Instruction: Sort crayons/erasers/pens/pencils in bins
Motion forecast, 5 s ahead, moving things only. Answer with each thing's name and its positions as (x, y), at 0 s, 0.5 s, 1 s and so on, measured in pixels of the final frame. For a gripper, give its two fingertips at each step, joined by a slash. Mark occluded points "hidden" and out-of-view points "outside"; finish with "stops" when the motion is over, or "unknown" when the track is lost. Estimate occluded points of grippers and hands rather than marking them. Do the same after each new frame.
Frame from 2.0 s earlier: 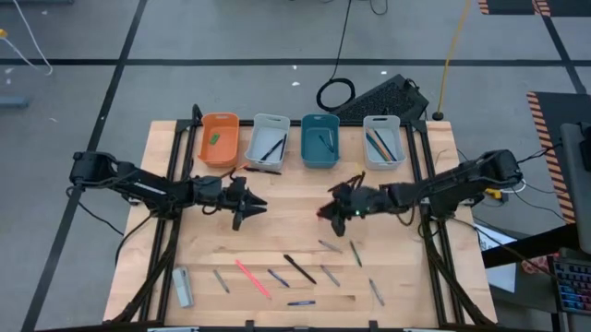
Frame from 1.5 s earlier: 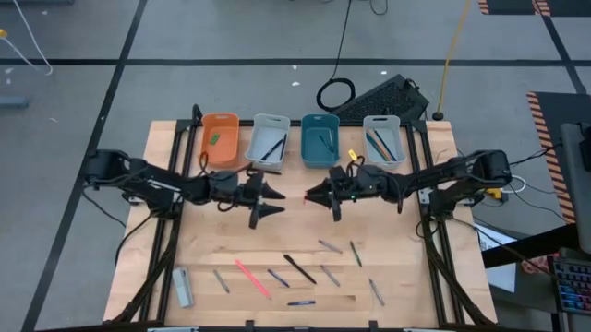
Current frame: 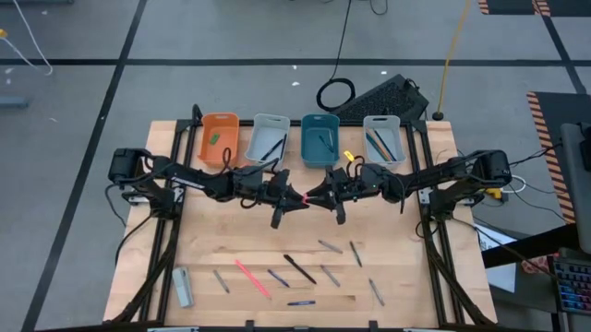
pink eraser: (305, 198) (286, 181) (239, 154) hidden hidden hidden hidden (224, 145) hidden (224, 145) (224, 145)
robot's left gripper: (309, 202)/(309, 205) (299, 189)/(299, 192) (238, 147)/(240, 149) (217, 141)/(220, 143) (220, 136)/(222, 138) (220, 140)/(224, 142) (218, 140)/(223, 143) (222, 120)/(222, 120) (245, 133)/(246, 133) (253, 156)/(254, 157) (254, 159)/(255, 160)
robot's right gripper: (306, 200)/(305, 195) (316, 192)/(315, 177) (330, 174)/(331, 172) (338, 170)/(338, 170) (341, 167)/(341, 167) (341, 167)/(341, 167) (341, 167)/(341, 167) (342, 163)/(342, 163) (340, 174)/(340, 174) (348, 180)/(349, 178) (347, 185)/(347, 179)

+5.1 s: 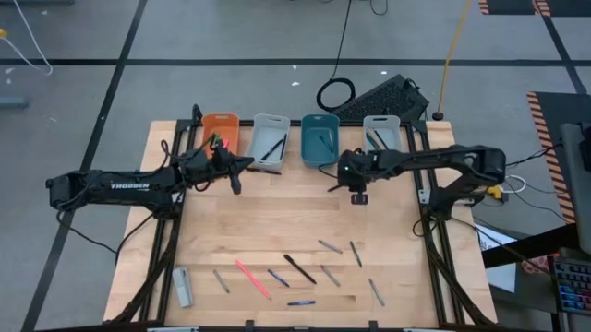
black pen: (343, 184) (343, 184) (343, 183) (342, 186) (333, 182) (311, 160) (289, 139) (279, 130) (277, 131) (274, 132) (269, 135)
robot's left gripper: (254, 159)/(255, 159) (254, 158)/(254, 159) (254, 159)/(254, 159) (254, 160)/(255, 160) (253, 159)/(253, 159) (249, 153)/(250, 153) (245, 150)/(245, 150) stops
robot's right gripper: (348, 185)/(347, 179) (349, 183)/(349, 177) (353, 188)/(353, 184) (352, 193)/(353, 191) (343, 196)/(344, 194) (310, 183)/(311, 182) (290, 149)/(290, 148) (278, 130)/(279, 129) (270, 130)/(271, 130) (275, 139)/(276, 139) (275, 142)/(276, 142)

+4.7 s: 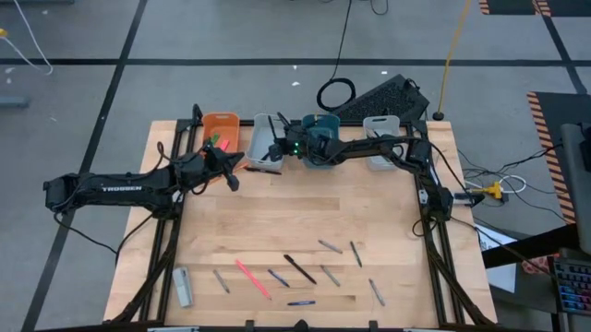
black pen: (273, 132) (267, 137) (260, 143) (255, 144) (255, 144) (254, 144) stops
robot's left gripper: (244, 153)/(245, 154) (245, 153)/(245, 154) (244, 154)/(245, 154) (244, 155)/(244, 156) (245, 159)/(245, 159) (246, 160)/(246, 160) (252, 174)/(252, 174) (266, 174)/(266, 174) (277, 165)/(277, 165) (282, 157)/(282, 157) (273, 162)/(273, 162)
robot's right gripper: (275, 140)/(277, 140) (275, 143)/(276, 142) (272, 143)/(275, 142) (272, 142)/(273, 142) (291, 137)/(291, 137) (285, 138)/(285, 138) (292, 141)/(292, 141) (327, 146)/(327, 146) (341, 150)/(341, 150) stops

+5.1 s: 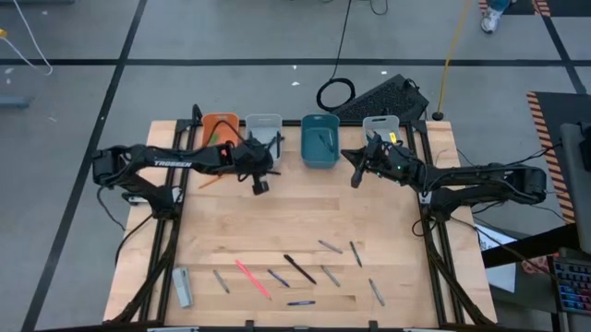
black pen: (262, 171) hidden hidden hidden hidden hidden hidden (265, 178) (266, 184) (267, 191) (267, 183)
robot's left gripper: (272, 167)/(272, 167) (280, 176)/(280, 176) (275, 170)/(275, 170) (276, 177)/(276, 177) (275, 179)/(275, 179) (271, 178)/(271, 178) (268, 194)/(268, 194) (258, 192)/(260, 197) (259, 192)/(263, 199) (257, 201)/(258, 203) (256, 195)/(257, 196)

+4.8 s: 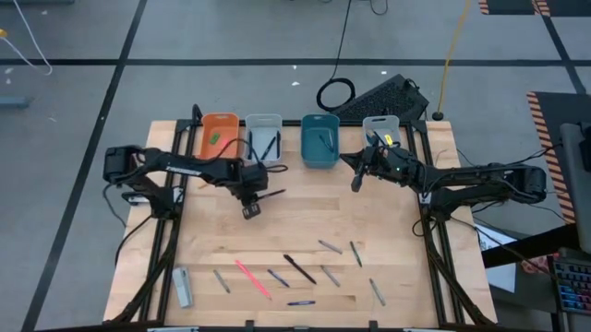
black pen: (268, 196) (265, 163) (263, 138) stops
robot's left gripper: (255, 199)/(256, 201) (255, 175)/(256, 176) (256, 141)/(256, 141) (257, 143)/(257, 143) (255, 154)/(255, 154) (228, 189)/(228, 189) (227, 179)/(229, 181) (225, 174)/(226, 176) (221, 170)/(221, 170) (209, 175)/(209, 175) (212, 175)/(212, 175)

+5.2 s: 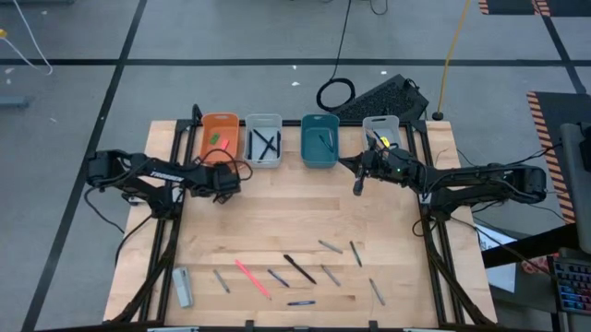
black pen: (250, 145) (250, 145) (250, 145) (250, 145) (250, 145) (272, 157) stops
black pen: (265, 140) (265, 140) (265, 140) (265, 140) (265, 140) (289, 143) stops
orange pencil: (223, 176) (224, 177) hidden hidden hidden (253, 196) (251, 198) (250, 199) (251, 200) stops
white plastic bin: (264, 141) (264, 141) (264, 141) (264, 141) (264, 141) (279, 144) stops
robot's left gripper: (213, 177)/(213, 177) (217, 188)/(217, 188) (234, 214)/(234, 215) (232, 204)/(239, 208) (234, 208)/(239, 212) (228, 216)/(228, 216) (225, 218)/(225, 218) (232, 219)/(232, 219) (225, 223)/(227, 227) (232, 216)/(233, 217) (245, 201)/(249, 206)
robot's right gripper: (339, 159)/(339, 159) (339, 159)/(339, 159) (338, 159)/(338, 159) (338, 161)/(338, 161) (338, 161)/(338, 161) (338, 161)/(338, 161) (338, 161)/(338, 161) (335, 167)/(335, 167) (332, 170)/(332, 170) stops

